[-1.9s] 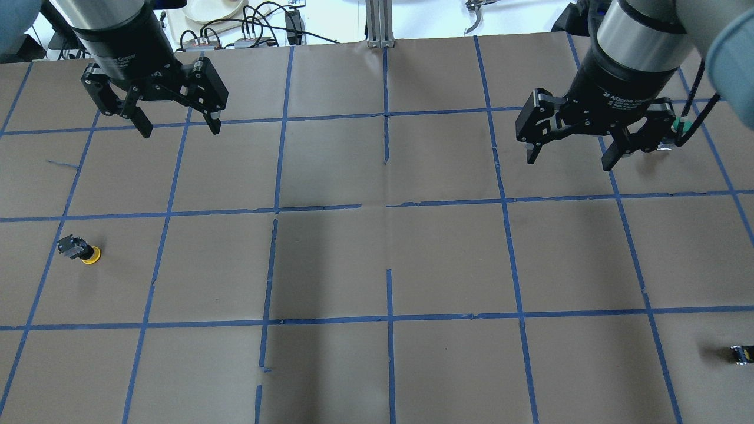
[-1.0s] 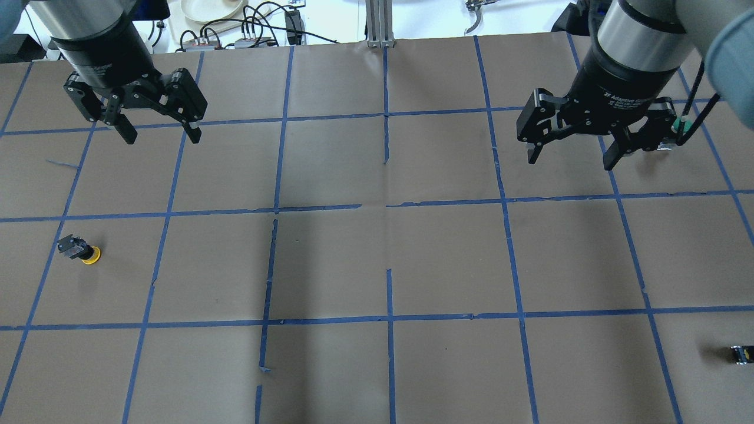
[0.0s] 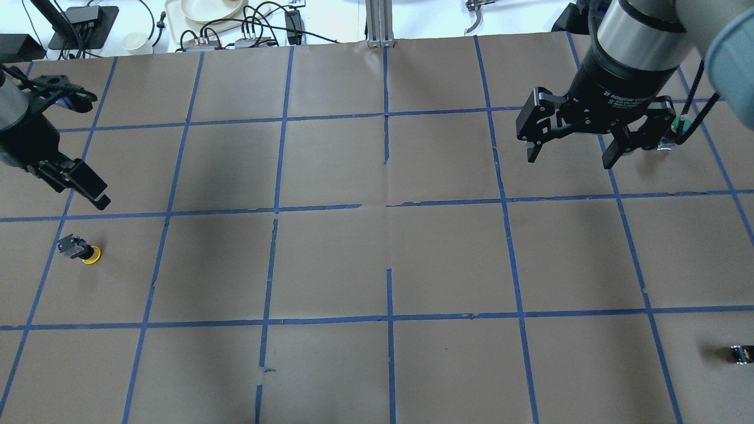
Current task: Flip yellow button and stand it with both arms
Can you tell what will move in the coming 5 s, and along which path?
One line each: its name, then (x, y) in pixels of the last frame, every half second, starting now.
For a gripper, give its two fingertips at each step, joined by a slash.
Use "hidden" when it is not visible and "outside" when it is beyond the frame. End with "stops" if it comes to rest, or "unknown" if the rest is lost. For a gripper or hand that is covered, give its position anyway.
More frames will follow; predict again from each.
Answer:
yellow push button: (79, 250) (79, 250) (79, 250) (79, 250) (79, 250) (83, 246) (105, 237) (144, 225) (218, 197) (274, 166) (305, 129)
robot's left gripper: (65, 191)/(104, 206) (48, 215)/(77, 239) (54, 222)/(75, 252) (61, 224)/(76, 257) (68, 227)/(79, 260) (77, 236)/(81, 251) (91, 232)/(96, 243) (147, 213)/(155, 221) (223, 199)/(230, 200) (286, 157)/(289, 149) (328, 122)/(328, 108)
robot's right gripper: (533, 158)/(602, 164) (533, 156)/(602, 162) (533, 156)/(602, 162) (533, 155)/(601, 161) (533, 154)/(602, 161) (535, 154)/(604, 161) (559, 149)/(627, 161) (548, 151)/(612, 170) (487, 103)/(534, 148) (453, 80)/(484, 137) (426, 88)/(450, 146)

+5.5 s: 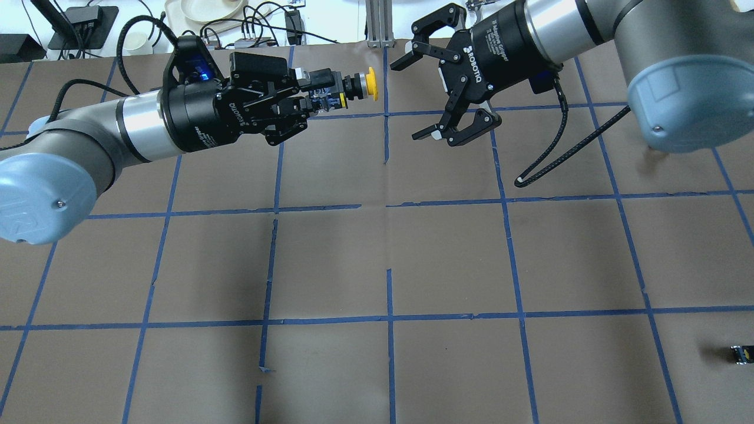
yellow push button: (339, 90) (342, 89) (345, 89) (348, 88) (348, 88) (348, 88) (357, 86) (369, 84) (381, 81) (425, 95) (499, 128)
robot's left gripper: (340, 96)/(336, 77) (343, 93)/(339, 75) (348, 94)/(343, 76) (348, 94)/(344, 75) (348, 94)/(344, 76) (349, 95)/(344, 77) (349, 95)/(344, 77) (348, 98)/(342, 73) (343, 116)/(334, 69) (323, 158)/(335, 126) (268, 181)/(299, 166)
robot's right gripper: (395, 72)/(415, 135) (384, 42)/(400, 111) (367, 44)/(381, 115) (366, 49)/(380, 115) (365, 59)/(376, 115) (365, 60)/(375, 110) (366, 73)/(372, 105) (367, 72)/(373, 104) (381, 66)/(386, 98) (436, 77)/(445, 105) (515, 116)/(532, 134)

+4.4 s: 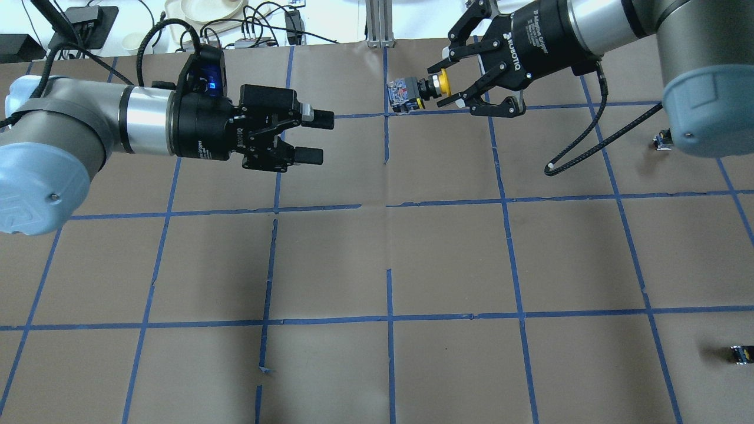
yellow push button: (417, 91) (488, 124) (578, 160) (654, 191) (672, 202) (682, 212) (692, 221) (700, 228) (701, 231) stops
robot's left gripper: (328, 154)/(337, 120) (277, 178)/(306, 161) (197, 174)/(243, 171) (180, 141)/(235, 140) (170, 135)/(228, 130) (170, 138)/(228, 131) (171, 139)/(228, 132) (171, 139)/(228, 131) (170, 137)/(227, 129) stops
robot's right gripper: (429, 73)/(437, 102) (503, 110)/(520, 130) (588, 151)/(610, 158) (651, 180)/(674, 178) (683, 196)/(705, 192) (693, 206)/(711, 200) (693, 214)/(710, 206) (696, 221)/(713, 214) (697, 222)/(714, 215) (692, 226)/(722, 214) (701, 219)/(744, 209)

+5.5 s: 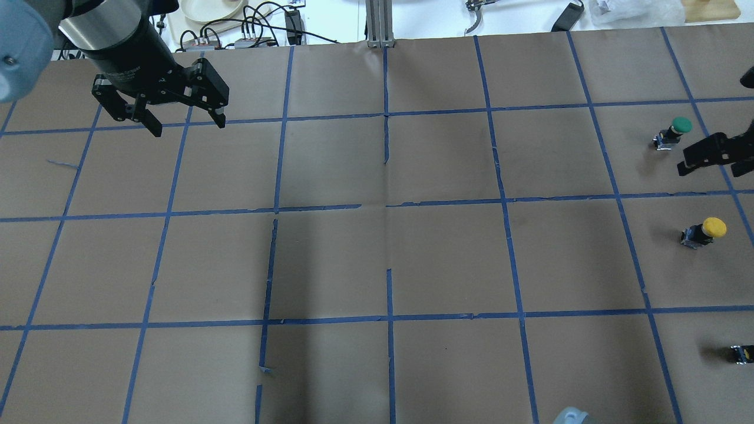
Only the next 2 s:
robot's right gripper: (683, 173)/(732, 173) (586, 162)/(645, 171) (530, 170)/(596, 177) (533, 176)/(601, 183) (539, 177)/(609, 184)

